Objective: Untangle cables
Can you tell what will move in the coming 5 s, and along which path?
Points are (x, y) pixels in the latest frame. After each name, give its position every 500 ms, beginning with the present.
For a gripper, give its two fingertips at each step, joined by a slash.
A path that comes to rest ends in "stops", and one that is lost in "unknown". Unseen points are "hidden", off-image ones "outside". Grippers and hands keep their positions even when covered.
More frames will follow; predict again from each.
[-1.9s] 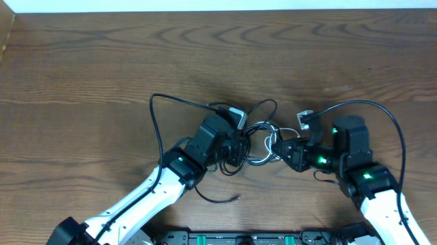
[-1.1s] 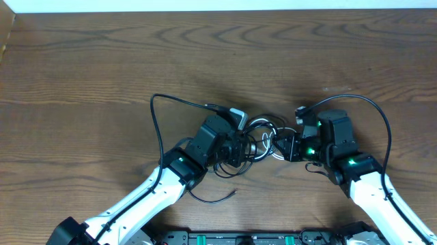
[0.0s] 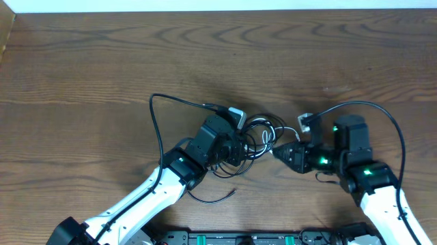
white cable: (266, 137) (266, 139) (266, 138) (267, 137) (267, 139) (267, 139) (266, 135) (267, 133) (271, 132) (272, 130) (274, 128)
robot's left gripper: (245, 138)/(247, 139) (246, 139)/(247, 139) (247, 130)/(249, 130) (240, 128)/(241, 128) (251, 132)/(252, 132) (252, 133)/(253, 133) (252, 133)/(253, 133) (259, 134)/(259, 135) (259, 136)/(260, 136) (243, 132)/(244, 132) (258, 133)/(258, 133)
robot's right gripper: (274, 150)/(277, 150) (277, 131)/(283, 130) (274, 168)/(274, 168) (275, 157)/(281, 157) (271, 141)/(276, 142) (268, 131)/(272, 132) (262, 131)/(265, 131) (264, 131)/(265, 131) (285, 129)/(285, 129) (305, 130)/(307, 130) (289, 135)/(293, 136)

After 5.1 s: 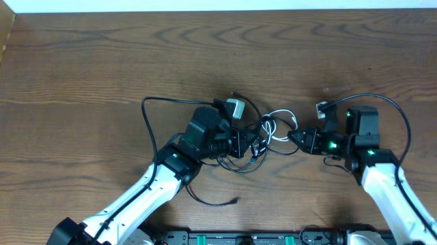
black cable: (246, 147) (245, 147) (242, 150) (240, 152) (238, 151) (235, 148) (232, 146) (230, 146) (227, 142) (227, 136) (234, 136)
white cable: (274, 129) (272, 129) (266, 130) (260, 131) (257, 132) (257, 129) (255, 127) (252, 126) (248, 121) (245, 115) (252, 114)
robot's left gripper: (258, 134)/(259, 134) (258, 134)/(259, 134) (260, 135)/(260, 136) (244, 143)/(247, 143) (224, 139)/(235, 138) (221, 139)/(236, 139) (219, 139)/(238, 139) (209, 135)/(228, 133) (206, 136)/(226, 134) (205, 138)/(225, 136) (206, 138)/(233, 135)
robot's right gripper: (289, 133)/(293, 134) (273, 130)/(276, 130) (265, 131)/(267, 131) (257, 138)/(264, 138) (257, 139)/(262, 139) (246, 127)/(246, 127) (272, 102)/(272, 102) (242, 138)/(252, 139) (245, 131)/(245, 131) (253, 100)/(253, 100) (264, 110)/(270, 112)

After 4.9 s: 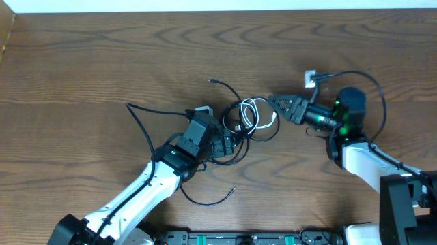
black cable: (234, 136) (234, 136) (232, 137) (228, 140) (226, 142) (230, 145) (238, 145) (239, 148) (228, 151) (234, 146) (239, 146)
white cable: (253, 114) (252, 115) (251, 116) (248, 119) (247, 118) (248, 121) (255, 121) (257, 120) (246, 130) (255, 127) (263, 128)
robot's left gripper: (205, 140)/(232, 137) (209, 129)/(236, 127) (212, 121)/(223, 123) (217, 123)/(218, 123) (226, 126)/(227, 126) (230, 129)/(231, 130) (229, 131)/(230, 131) (227, 135)/(228, 135) (229, 134)/(230, 134) (240, 125)/(241, 126) (247, 122)/(248, 122)
robot's right gripper: (268, 100)/(272, 100) (263, 117)/(271, 119) (263, 119)/(271, 121) (257, 124)/(265, 125) (252, 128)/(260, 127) (243, 134)/(243, 134) (270, 110)/(270, 110) (303, 97)/(303, 97) (327, 93)/(327, 92) (299, 92)/(301, 94) (309, 88)/(314, 93)

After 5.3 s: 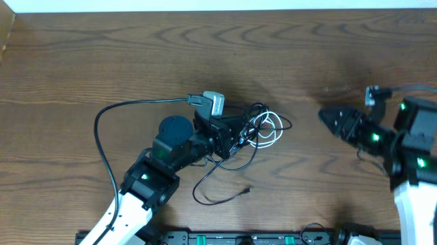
black cable: (240, 146) (242, 150) (242, 150) (235, 165) (235, 165) (235, 165) (235, 165) (233, 164) stops
white cable: (264, 129) (269, 138) (268, 144) (260, 147) (260, 146) (260, 146) (260, 146) (258, 146) (253, 142) (250, 137) (250, 138)
robot's left gripper: (247, 119)/(248, 120) (254, 128)/(255, 128) (257, 132)/(257, 132) (257, 132)/(258, 133) (226, 138)/(243, 141) (211, 142)/(236, 148) (213, 136)/(238, 145) (228, 138)/(229, 139) (223, 133)/(224, 134) (225, 132)/(226, 133) (229, 135)/(230, 136)
robot's right gripper: (320, 115)/(330, 122) (296, 136)/(311, 131) (275, 133)/(287, 130) (278, 132)/(279, 132) (279, 137)/(291, 136) (279, 137)/(292, 136) (275, 137)/(297, 136) (271, 138)/(298, 136) (274, 136)/(294, 137) (251, 134)/(267, 132) (243, 139)/(252, 139)

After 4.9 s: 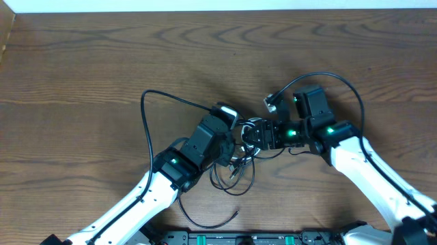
black cable: (231, 163) (231, 163) (235, 158) (234, 161) (238, 162) (239, 162) (241, 160) (246, 154) (251, 148) stops
white cable: (250, 138) (249, 136) (253, 128) (250, 135) (252, 138) (253, 139) (253, 137) (257, 131) (260, 126) (256, 127) (255, 129)
robot's left gripper: (229, 135)/(230, 135) (229, 135)/(230, 136) (229, 134)/(230, 135) (229, 135)/(230, 136) (235, 136)/(236, 137) (236, 135)/(238, 136) (236, 135)/(238, 135) (237, 133)/(238, 133) (236, 124)/(237, 124) (231, 127)/(232, 127) (234, 128)/(235, 128)
robot's right gripper: (244, 137)/(254, 136) (241, 142)/(241, 142) (259, 114)/(259, 114) (324, 81)/(324, 81) (325, 88)/(323, 79) (343, 49)/(340, 53) (341, 69)/(351, 80) (352, 114)/(381, 129) (336, 137)/(359, 145) (307, 141)/(322, 149) (282, 147)/(287, 135)

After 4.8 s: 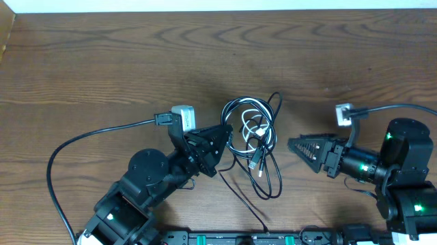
black cable: (255, 148) (251, 150) (241, 150) (243, 148) (244, 146) (243, 144) (244, 145) (245, 147) (250, 144) (260, 136) (277, 127)
white cable: (254, 128) (256, 130) (251, 125) (248, 126) (245, 126) (245, 124) (245, 125) (246, 125) (251, 124) (262, 122) (290, 114)
robot's left gripper: (231, 127)/(232, 128) (238, 125)/(239, 126) (238, 124)/(240, 125) (233, 128)/(234, 128) (234, 128)/(235, 129) (235, 126)/(236, 127) (235, 126)/(236, 127) (237, 129)/(238, 129) (238, 129)/(239, 130) (248, 132)/(249, 133) (237, 125)/(247, 132)
robot's right gripper: (290, 142)/(299, 139) (268, 151)/(273, 139) (256, 131)/(267, 131) (270, 119)/(287, 122) (264, 133)/(282, 130) (263, 137)/(277, 135) (264, 138)/(277, 138) (268, 131)/(282, 128) (248, 124)/(258, 121) (278, 121)/(279, 121) (301, 113)/(301, 113)

